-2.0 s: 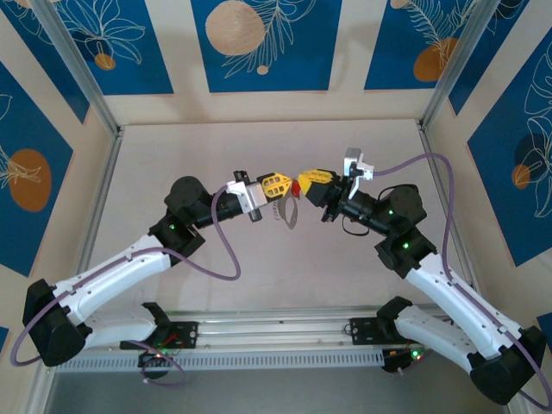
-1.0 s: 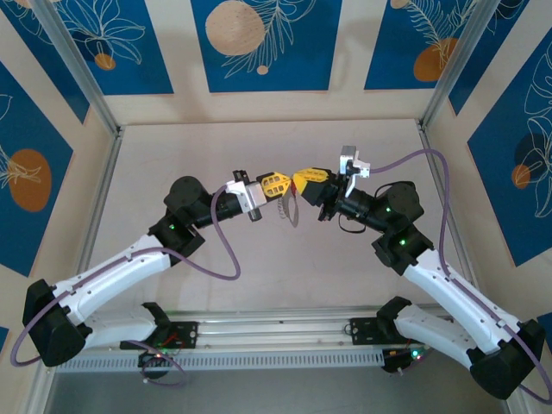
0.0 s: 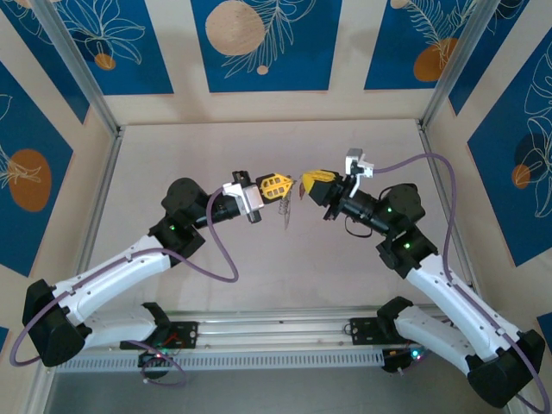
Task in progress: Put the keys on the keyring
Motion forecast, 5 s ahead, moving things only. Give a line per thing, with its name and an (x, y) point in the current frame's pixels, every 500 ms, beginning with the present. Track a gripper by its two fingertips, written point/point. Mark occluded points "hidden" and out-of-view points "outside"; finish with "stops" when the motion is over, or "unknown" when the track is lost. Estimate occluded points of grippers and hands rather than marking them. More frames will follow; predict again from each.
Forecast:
metal key holder with rings: (286, 205) (290, 196) stops
red-headed key: (302, 190) (306, 188) (305, 185) (298, 179) (295, 178) (295, 177) (296, 176) (296, 176) (295, 178) stops
robot's left gripper: (291, 182)/(291, 182) (289, 173)/(289, 173) stops
robot's right gripper: (304, 175)/(305, 175) (313, 174)/(313, 173) (306, 170)/(306, 169) (302, 164)/(303, 163) (297, 163)/(297, 163) (295, 162)/(295, 161) (297, 161)/(297, 160) (298, 161)/(298, 161) (306, 163)/(306, 162) (301, 166)/(301, 165) (296, 168)/(296, 168)

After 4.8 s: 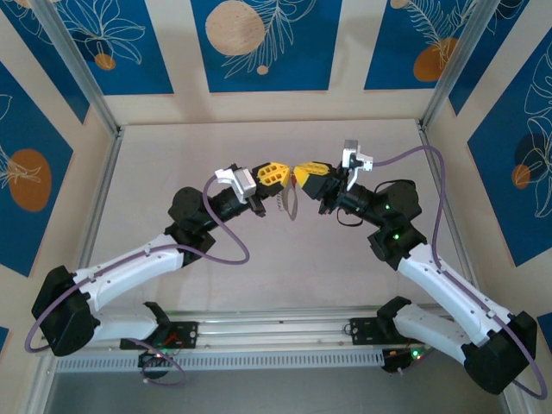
metal key holder with rings: (288, 197) (289, 196) (289, 196) (289, 196) (290, 197) (288, 194) (286, 190) (288, 189) (285, 190) (283, 184) (284, 173)
red-headed key: (293, 181) (296, 179) (296, 180) (295, 181) (295, 181) (295, 179) (293, 176) (293, 177) (291, 179) (291, 178) (292, 168)
robot's left gripper: (288, 168)/(288, 169) (289, 169)/(289, 169) (288, 169)/(289, 169) (288, 168)/(288, 168) (288, 168)/(288, 168) (286, 163)/(286, 163) (283, 159)/(283, 160) (284, 160)/(284, 160) (283, 159)/(283, 160) (278, 155)/(281, 158) (247, 138)/(258, 151)
robot's right gripper: (296, 168)/(296, 168) (299, 165)/(299, 164) (300, 164)/(300, 164) (297, 168)/(298, 167) (307, 170)/(311, 164) (319, 164)/(324, 157) (304, 167)/(307, 155) (294, 167)/(295, 155) (289, 163)/(290, 159) (289, 161)/(289, 161) (292, 147)/(292, 147)

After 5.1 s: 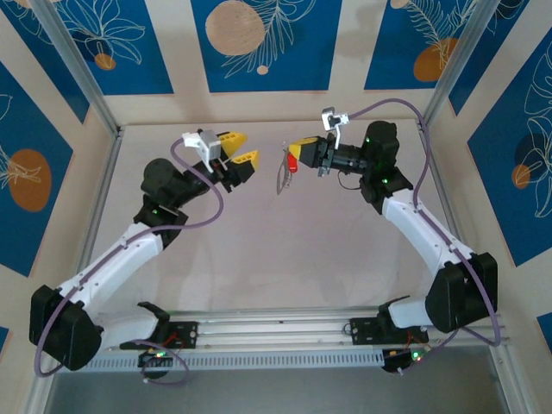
metal key holder with rings: (284, 171) (282, 172) (280, 173) (279, 174) (278, 175) (277, 176) (277, 178) (279, 179) stops
robot's left gripper: (245, 137)/(257, 151) (257, 128)/(263, 141) (266, 131)/(264, 138) (272, 144)/(272, 151) (273, 144)/(273, 151) (279, 146)/(278, 152) (279, 149)/(279, 149) (278, 153)/(278, 153) (280, 153)/(280, 153) stops
robot's right gripper: (290, 147)/(290, 146) (287, 154)/(287, 154) (285, 155)/(286, 155) (283, 152)/(283, 151) (281, 153)/(281, 152) (280, 153)/(280, 153) (281, 152)/(281, 151) (290, 171)/(292, 167) (286, 165)/(290, 159) (281, 167)/(284, 161) (283, 173)/(285, 170)

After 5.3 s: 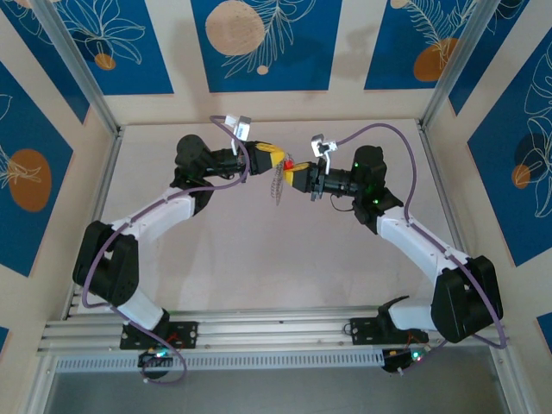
metal key holder with rings: (279, 181) (267, 177) (275, 173) (279, 173) (277, 176) (273, 176) (275, 172) (283, 168) (294, 167) (290, 170) (291, 170)
red-headed key: (288, 166) (280, 172) (282, 165) (283, 162) (281, 163) (280, 161) (281, 160) (287, 158) (295, 157) stops
robot's left gripper: (284, 154)/(284, 154) (284, 154)/(284, 154) (282, 146)/(282, 147) (275, 143)/(275, 143) (275, 146)/(275, 146) (275, 144)/(275, 144) (275, 144)/(275, 144) (273, 140)/(274, 145) (268, 128)/(272, 138) (275, 132)/(276, 140) (278, 139)/(278, 144)
robot's right gripper: (283, 173)/(283, 173) (275, 180)/(275, 180) (282, 187)/(286, 182) (303, 163)/(309, 157) (290, 141)/(294, 138) (281, 145)/(282, 143) (279, 142)/(279, 142) (283, 143)/(283, 143) (289, 137)/(289, 137) (287, 144)/(287, 144) (287, 143)/(287, 143)

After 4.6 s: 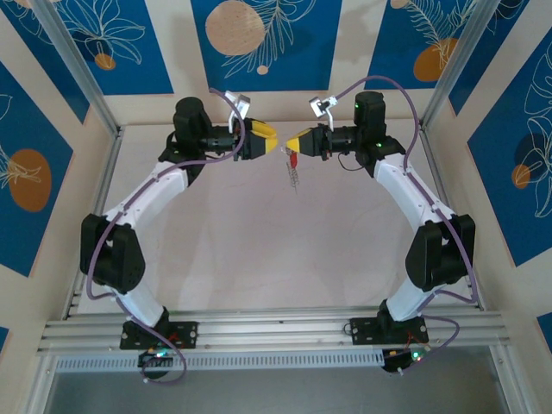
metal key holder with rings: (292, 169) (291, 170) (285, 170) (288, 168) (285, 167) (284, 167) (286, 166) (282, 165) (277, 163) (272, 160) (272, 160)
red-headed key: (293, 160) (293, 160) (292, 158) (293, 156) (293, 155) (288, 156) (289, 156) (287, 157) (284, 159) stops
robot's left gripper: (276, 133)/(277, 141) (279, 140)/(280, 145) (285, 143)/(285, 146) (286, 144)/(286, 145) (287, 144)/(287, 144) (285, 140)/(285, 140) stops
robot's right gripper: (287, 144)/(287, 143) (287, 143)/(287, 142) (286, 142)/(286, 142) (286, 142)/(286, 141) (303, 147)/(303, 145) (294, 150)/(294, 146) (290, 155)/(290, 150) (290, 155)/(290, 151) (288, 154)/(288, 154) (279, 158)/(279, 158) (278, 158)/(278, 158)

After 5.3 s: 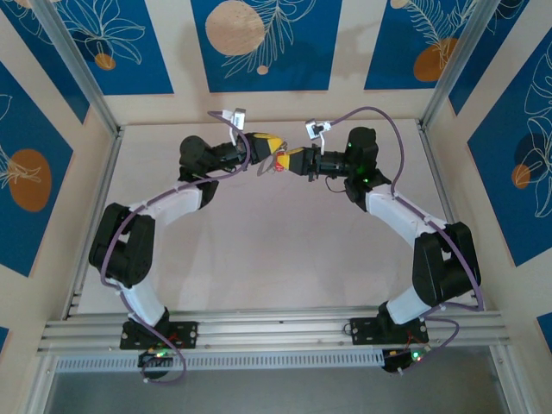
metal key holder with rings: (272, 160) (275, 161) (270, 164) (269, 166) (269, 167) (273, 169) (273, 165) (277, 162) (279, 163) (282, 168) (285, 166)
red-headed key: (280, 161) (285, 150) (277, 155) (278, 160) (276, 159) (274, 159) (277, 157) (283, 155) stops
robot's left gripper: (281, 140)/(281, 140) (274, 133)/(274, 134) (270, 137)/(270, 137) (272, 144)/(272, 144) (270, 142)/(270, 142) (270, 142)/(270, 142) (270, 142)/(271, 143) (263, 126)/(267, 134) (272, 127)/(274, 134) (276, 132)/(277, 137) (281, 136)/(281, 139)
robot's right gripper: (278, 159)/(278, 159) (276, 175)/(278, 172) (302, 173)/(308, 169) (296, 130)/(300, 130) (277, 138)/(279, 138) (273, 138)/(274, 138) (275, 138)/(275, 138) (287, 129)/(287, 128) (286, 137)/(286, 137) stops

